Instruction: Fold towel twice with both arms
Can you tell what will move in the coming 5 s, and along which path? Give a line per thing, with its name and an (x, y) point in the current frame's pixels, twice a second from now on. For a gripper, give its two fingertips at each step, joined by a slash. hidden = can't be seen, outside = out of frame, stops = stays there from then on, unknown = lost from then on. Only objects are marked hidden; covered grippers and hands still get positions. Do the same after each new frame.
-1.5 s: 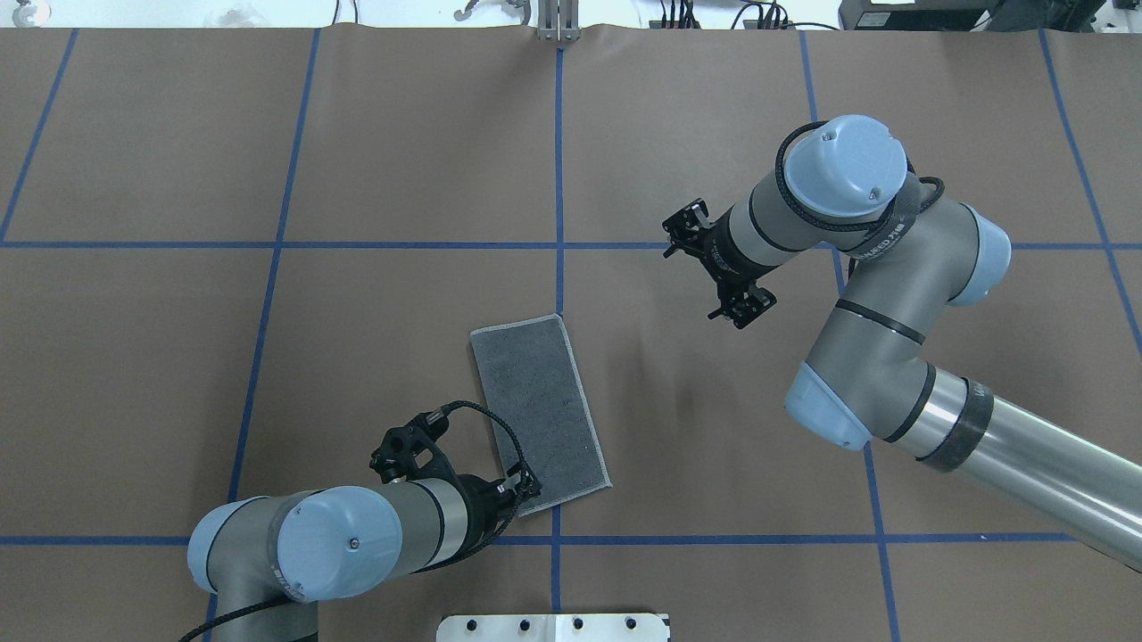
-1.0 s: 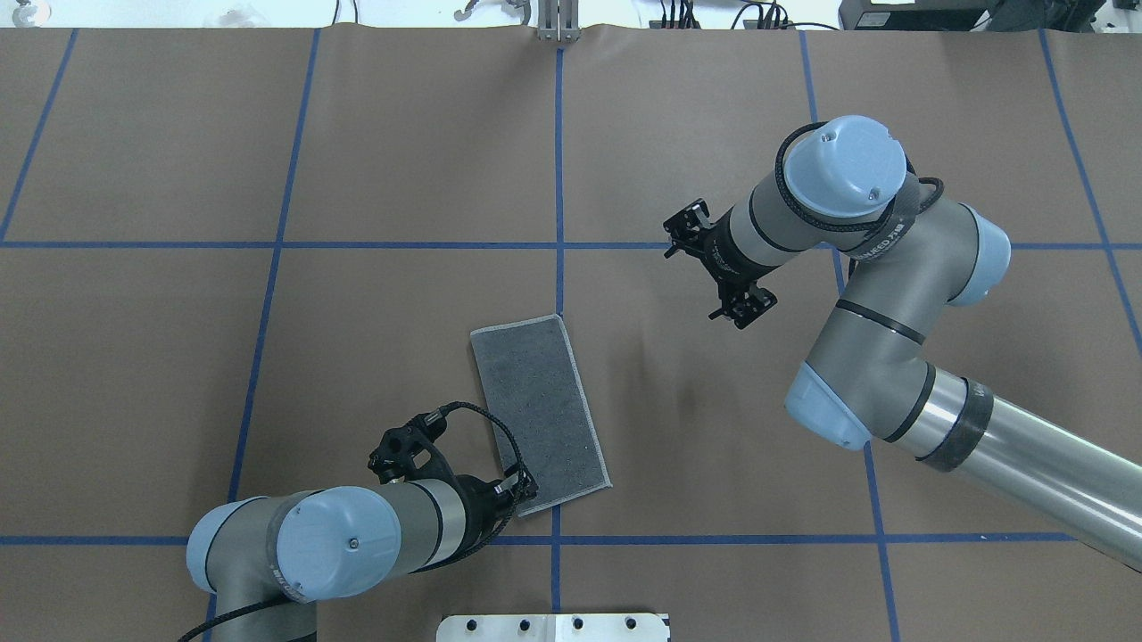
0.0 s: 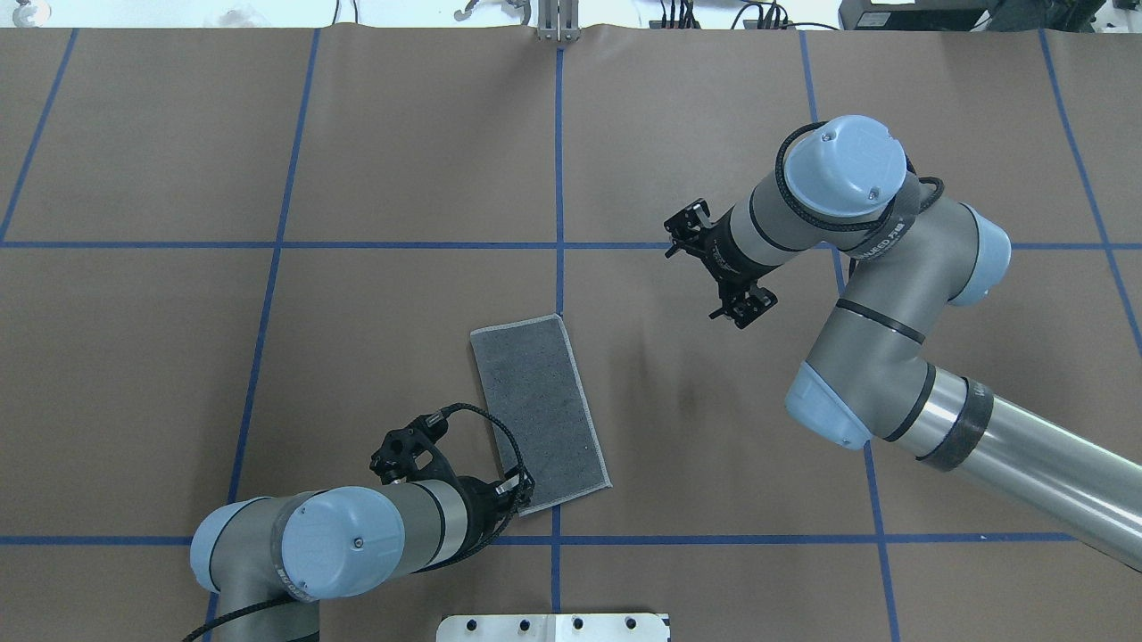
grey towel with pink inner side: (539, 412) (536, 415) (533, 418) (531, 413) (529, 400) (527, 387) (528, 378) (532, 372) (542, 348) (553, 323) (560, 305)
robot's left gripper: (514, 506)/(528, 495) (518, 503)/(518, 502) (508, 509)/(509, 508) (491, 486)/(492, 486) (474, 452)/(475, 452) (461, 427)/(462, 427) (460, 421)/(461, 421) (475, 406)/(476, 406) (520, 370)/(521, 370) (544, 302)/(545, 301) (559, 272)/(559, 271)
robot's right gripper: (673, 257)/(713, 312) (671, 256)/(711, 311) (672, 256)/(713, 311) (674, 256)/(714, 311) (677, 252)/(717, 307) (680, 247)/(720, 302) (678, 246)/(718, 301) (676, 244)/(716, 299) (706, 215)/(744, 272) (735, 209)/(775, 264) (737, 210)/(777, 265)

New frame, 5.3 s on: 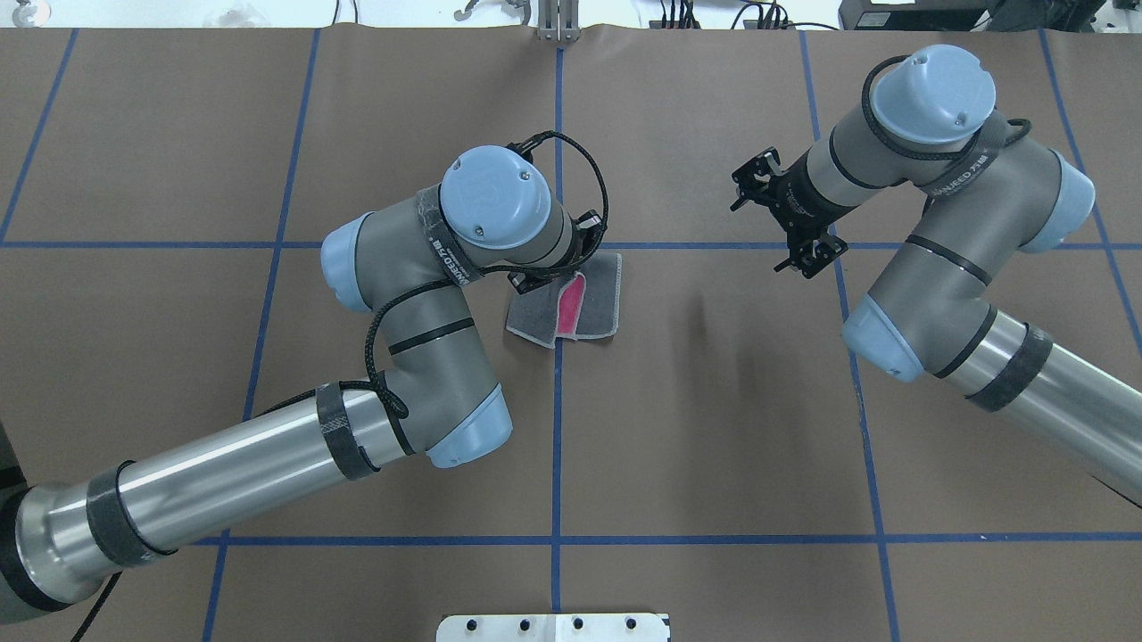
grey towel with pink inner side: (566, 298) (575, 296) (587, 294) (594, 294) (600, 293) (604, 290) stops
robot's left gripper: (571, 266)/(571, 266) (584, 264)/(585, 264) (604, 258)/(605, 258) (627, 267)/(628, 266) (621, 272)/(622, 271) (631, 251)/(632, 250) (620, 246)/(658, 217) (594, 224)/(651, 179) (470, 207)/(527, 161) (414, 192)/(470, 145) (410, 189)/(466, 141)
robot's right gripper: (737, 211)/(778, 265) (738, 211)/(778, 265) (760, 200)/(800, 254) (768, 197)/(809, 250) (769, 198)/(810, 251) (770, 199)/(810, 251) (769, 198)/(809, 250) (750, 186)/(789, 240) (685, 166)/(715, 226) (622, 178)/(645, 239) (604, 191)/(637, 246)

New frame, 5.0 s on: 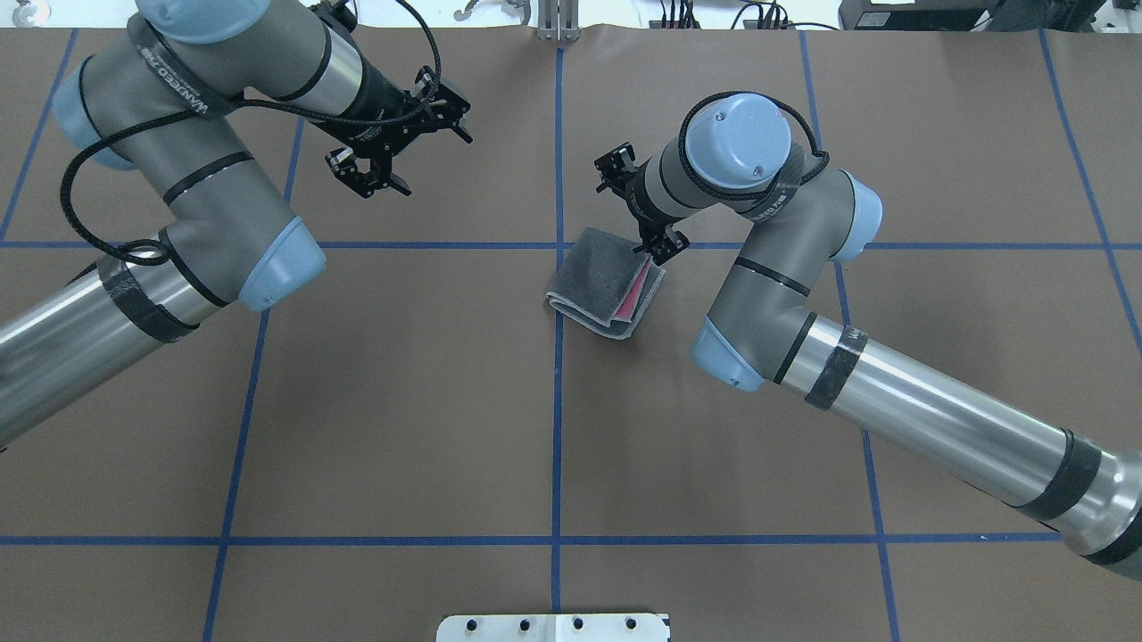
robot's right gripper: (604, 193)/(638, 247) (606, 225)/(657, 261) (621, 250)/(663, 267) (632, 259)/(665, 271) (623, 276)/(655, 294) (615, 296)/(642, 321) (616, 308)/(639, 330) (619, 315)/(636, 331) (624, 322)/(633, 329) (624, 320)/(624, 320) (619, 315)/(619, 315)

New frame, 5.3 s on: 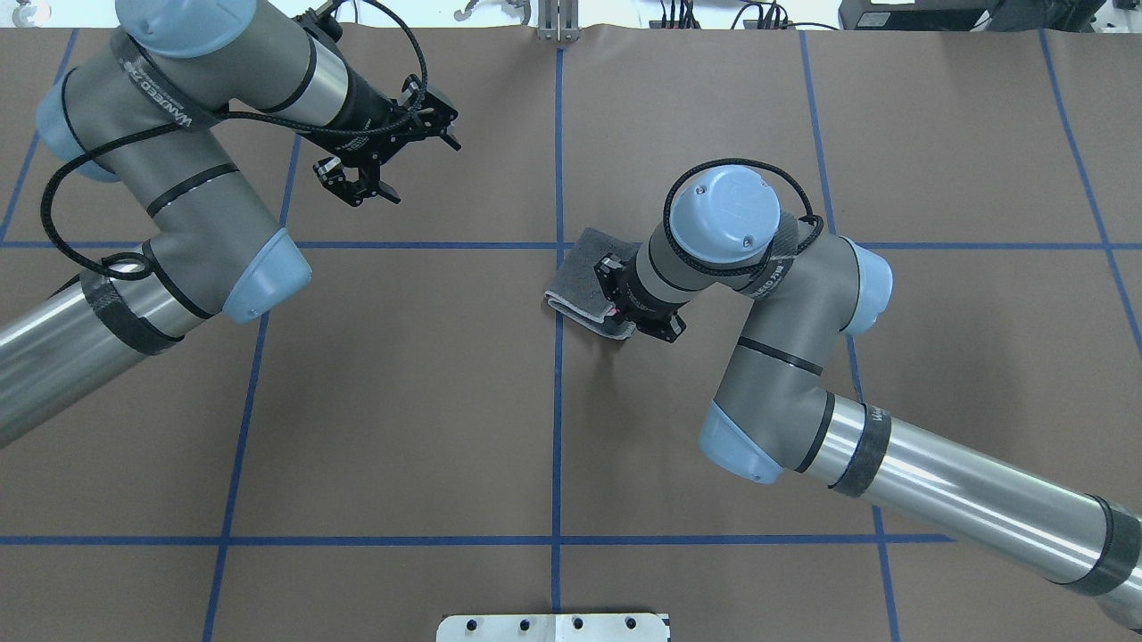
grey towel with pink inner side: (603, 284) (609, 288) (611, 294) (614, 299) stops
robot's left gripper: (399, 196)/(454, 148) (400, 194)/(455, 146) (400, 194)/(455, 146) (400, 195)/(455, 147) (400, 196)/(456, 147) (400, 195)/(455, 147) (362, 188)/(420, 145) (223, 181)/(294, 167) (51, 191)/(126, 206) outside/(7, 228) outside
robot's right gripper: (620, 318)/(620, 318) (634, 328)/(634, 328) (633, 338)/(633, 338) (633, 345)/(633, 345) (630, 355)/(636, 360) (630, 326)/(668, 364) (711, 254)/(765, 296) (832, 209)/(893, 235) (964, 193)/(1029, 207) (1075, 208)/(1140, 210) (1106, 220)/outside

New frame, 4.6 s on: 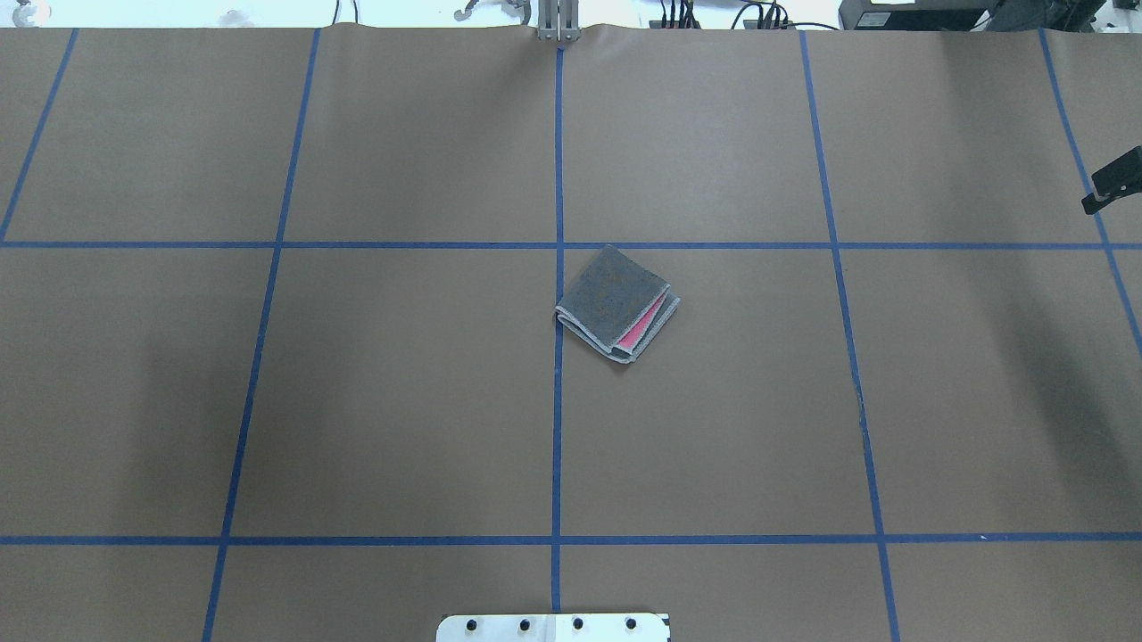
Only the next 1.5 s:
robot's right gripper: (1087, 210)/outside (1110, 220)/outside (1116, 215)/outside (1094, 223)/outside

